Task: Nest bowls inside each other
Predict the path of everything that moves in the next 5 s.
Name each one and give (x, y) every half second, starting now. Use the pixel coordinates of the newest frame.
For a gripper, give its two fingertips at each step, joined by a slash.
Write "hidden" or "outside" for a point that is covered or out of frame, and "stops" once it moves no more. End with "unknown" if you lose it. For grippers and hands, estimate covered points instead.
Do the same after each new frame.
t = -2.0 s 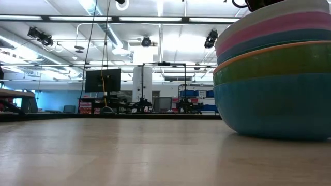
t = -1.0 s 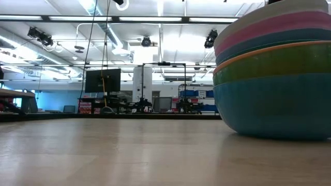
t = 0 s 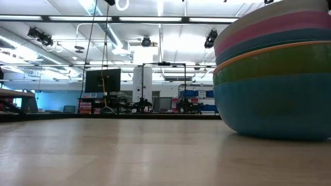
large light blue bowl: (283, 106) (258, 107) (233, 107) (210, 107) (187, 107) (182, 107) stops
green bowl with orange rim: (282, 74) (257, 77) (232, 79) (209, 81) (186, 82) (182, 83) stops
small blue bowl: (277, 55) (251, 58) (226, 60) (204, 63) (181, 65) (177, 66) stops
pink bowl: (275, 41) (249, 44) (224, 48) (202, 50) (181, 53) (176, 54) stops
white bowl: (273, 28) (248, 32) (223, 36) (202, 39) (180, 42) (176, 43) stops
robot's left gripper: (114, 6)/(114, 1) (114, 5)/(114, 1) (115, 5)/(114, 1) (115, 6)/(114, 1) (90, 18)/(89, 17) outside outside outside outside outside (87, 23)/(82, 19)
robot's right gripper: outside outside (290, 75)/(293, 78) (225, 72)/(231, 76) (227, 68)/(231, 71) outside outside outside outside outside (254, 4)/(246, 11)

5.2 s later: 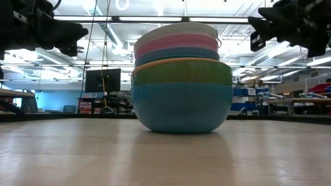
robot's left gripper: (87, 31)/(82, 27) (88, 34)/(83, 30) (91, 45)/(87, 42) (94, 51)/(92, 49) stops
robot's right gripper: (257, 12)/(249, 19) outside/(271, 1) (284, 13)/(273, 21) (286, 35)/(274, 41) (276, 40)/(266, 45) (275, 41)/(265, 45) (286, 12)/(274, 19) outside outside outside outside

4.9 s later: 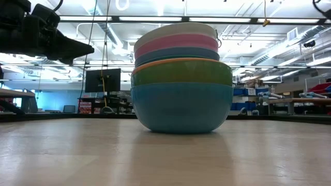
robot's right gripper: outside outside outside outside outside (296, 15)/(281, 22) (279, 29)/(268, 35) (275, 31)/(264, 36) stops

